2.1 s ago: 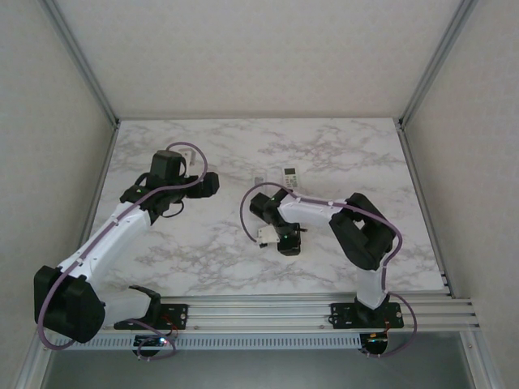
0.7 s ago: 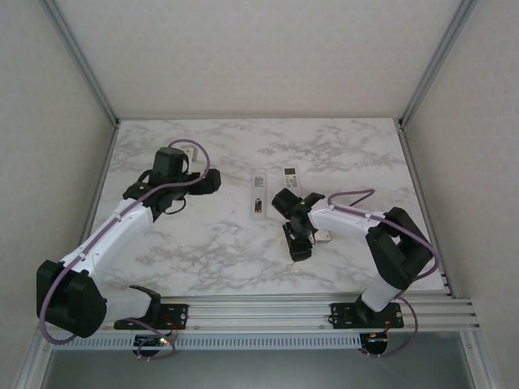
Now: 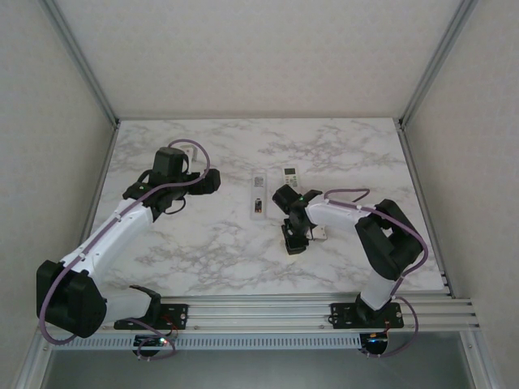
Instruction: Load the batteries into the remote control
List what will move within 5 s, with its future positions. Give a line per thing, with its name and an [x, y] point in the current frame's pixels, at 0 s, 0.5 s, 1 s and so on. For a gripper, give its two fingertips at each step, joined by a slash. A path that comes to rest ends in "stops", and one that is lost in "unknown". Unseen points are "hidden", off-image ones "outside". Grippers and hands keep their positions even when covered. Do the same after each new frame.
robot's left gripper: [186, 177]/[214, 176] [185, 176]/[214, 175] [183, 176]/[212, 175] [178, 178]/[206, 175] [173, 181]/[201, 175] [137, 169]/[156, 152] [159, 178]/[174, 171] [161, 180]/[173, 177] [167, 180]/[173, 178] [177, 174]/[181, 172] [161, 172]/[173, 167]
robot's right gripper: [289, 240]/[291, 250] [296, 233]/[299, 239] [267, 182]/[273, 185] [253, 189]/[258, 190] [254, 196]/[260, 196] [265, 163]/[289, 169] [281, 158]/[309, 167] [286, 160]/[315, 168] [286, 158]/[315, 166] [282, 147]/[310, 158] [279, 146]/[307, 159]

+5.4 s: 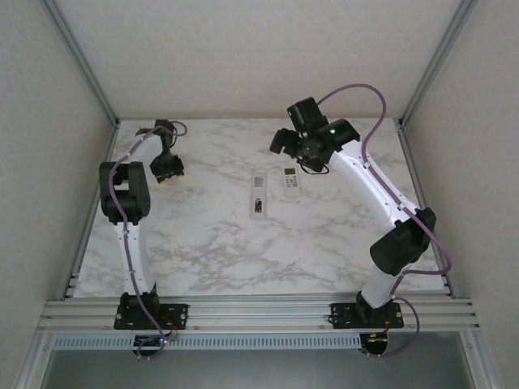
white battery cover: [172, 180] [173, 181] [184, 174] [214, 143] [247, 108] [269, 88] [271, 89] [271, 89] hidden hidden hidden
robot's left gripper: [167, 181]/[177, 177] [171, 181]/[177, 179] [181, 178]/[186, 175] [231, 140]/[235, 137] [263, 116]/[265, 112] [267, 91]/[268, 86] [270, 94]/[271, 89] [272, 95]/[273, 90] [267, 103]/[274, 83] [177, 126]/[202, 111] [175, 144]/[202, 132]
robot's right gripper: [280, 148]/[307, 161] [280, 149]/[307, 162] [280, 150]/[308, 164] [278, 140]/[304, 153] [277, 115]/[286, 130] [274, 96]/[276, 110] [270, 94]/[271, 104] [270, 95]/[270, 102] [271, 105]/[272, 110] [246, 200]/[252, 201] [256, 213]/[261, 213]

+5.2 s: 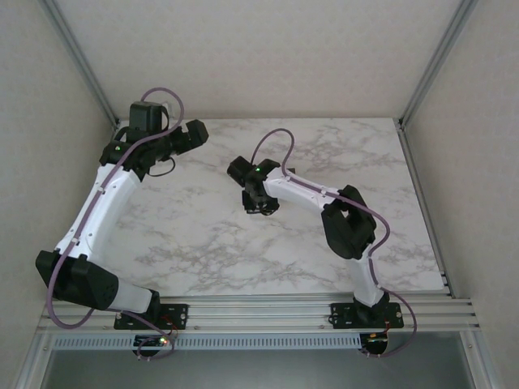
robot's left gripper: [176, 144]/[202, 132] [179, 145]/[205, 134] [179, 146]/[205, 134] [179, 148]/[205, 136] [179, 148]/[206, 136] [179, 148]/[206, 136] [181, 151]/[207, 140] stops
robot's right gripper: [258, 210]/[263, 210] [257, 204]/[262, 204] [254, 208]/[264, 208] [255, 202]/[265, 202] [259, 195]/[261, 195] [260, 200]/[260, 200] [260, 203]/[260, 203] [259, 206]/[259, 206] [253, 191]/[254, 191] [259, 187]/[260, 187] [259, 199]/[260, 199]

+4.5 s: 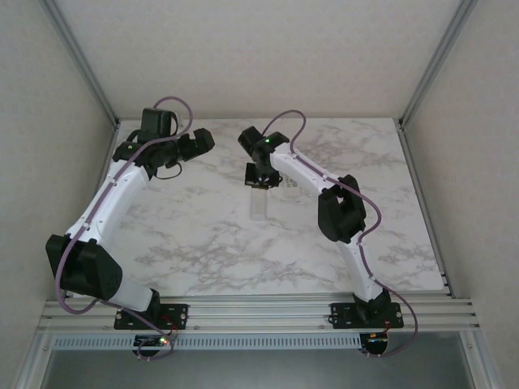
long white remote control: [259, 194] [259, 194] [259, 194] [254, 190] [228, 180] [222, 175] [236, 184] [253, 193] [270, 192] [277, 191] [277, 191]
white battery cover: [258, 207] [258, 207] [258, 207] [253, 204] [228, 194] [223, 189] [236, 197] [249, 206] hidden hidden hidden
robot's left gripper: [184, 153]/[209, 142] [184, 153]/[209, 141] [184, 154]/[209, 142] [190, 159]/[212, 145] [213, 163]/[226, 149] [217, 158]/[220, 155] [213, 155]/[217, 153] [253, 181]/[257, 181] [269, 180]/[276, 180] [263, 167]/[284, 164] [166, 164]/[195, 155]
robot's right gripper: [259, 187]/[260, 187] [259, 199]/[260, 199] [252, 201]/[272, 205] [251, 200]/[260, 202] [221, 179]/[230, 182] [216, 179]/[225, 182] [251, 160]/[270, 169] [309, 203]/[332, 213] [329, 211]/[352, 223] [340, 206]/[363, 218] [341, 194]/[368, 198]

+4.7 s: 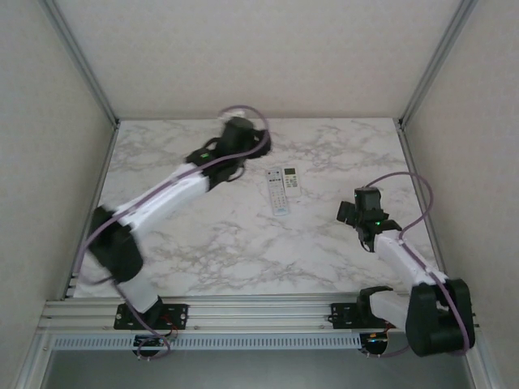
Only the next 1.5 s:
robot's left gripper: [237, 141]/[263, 136] [138, 198]/[167, 187] [138, 192]/[165, 184] [138, 187]/[165, 180]
robot's right gripper: [347, 209]/[374, 217] [342, 194]/[369, 197] [341, 189]/[368, 192] [340, 188]/[367, 191]

